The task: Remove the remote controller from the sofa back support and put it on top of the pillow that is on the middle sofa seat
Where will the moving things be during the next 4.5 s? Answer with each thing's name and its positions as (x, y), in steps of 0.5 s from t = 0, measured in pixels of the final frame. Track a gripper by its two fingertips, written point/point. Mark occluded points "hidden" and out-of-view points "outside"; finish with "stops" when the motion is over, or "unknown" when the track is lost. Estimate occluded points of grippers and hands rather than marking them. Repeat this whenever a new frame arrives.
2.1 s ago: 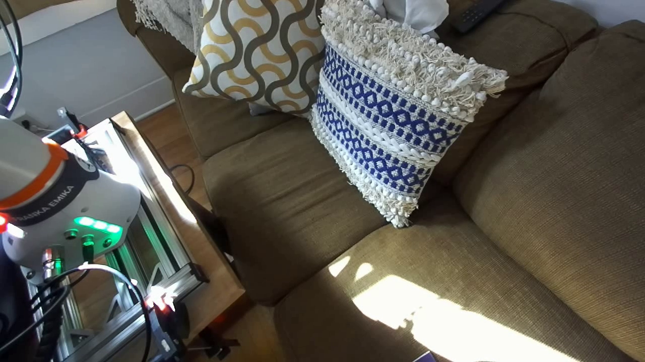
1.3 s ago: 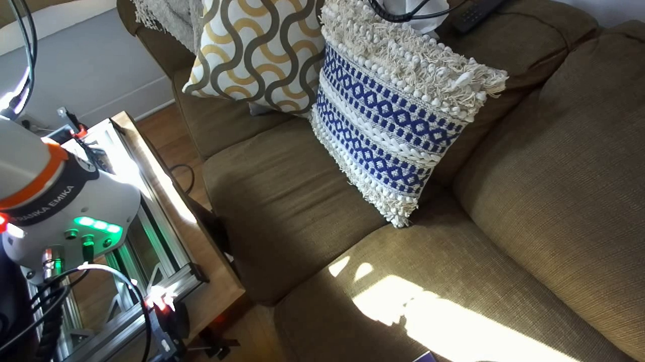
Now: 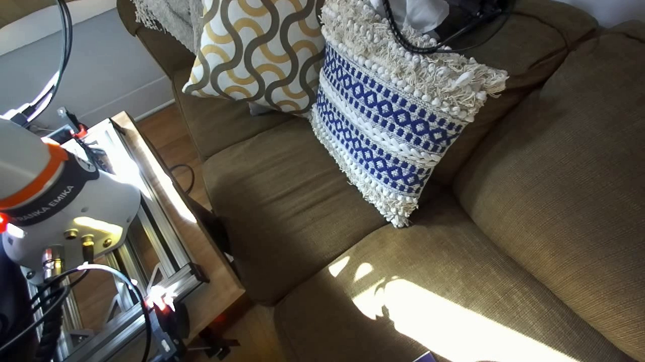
black remote controller: (484, 9) hidden hidden hidden (410, 42) (424, 38) (423, 39) stops
black robot gripper: (488, 18)/(476, 5) outside outside outside (407, 59)/(402, 36) (420, 56)/(415, 32) (421, 55)/(415, 33) (421, 53)/(415, 33) (419, 57)/(412, 37) (435, 43)/(412, 21)

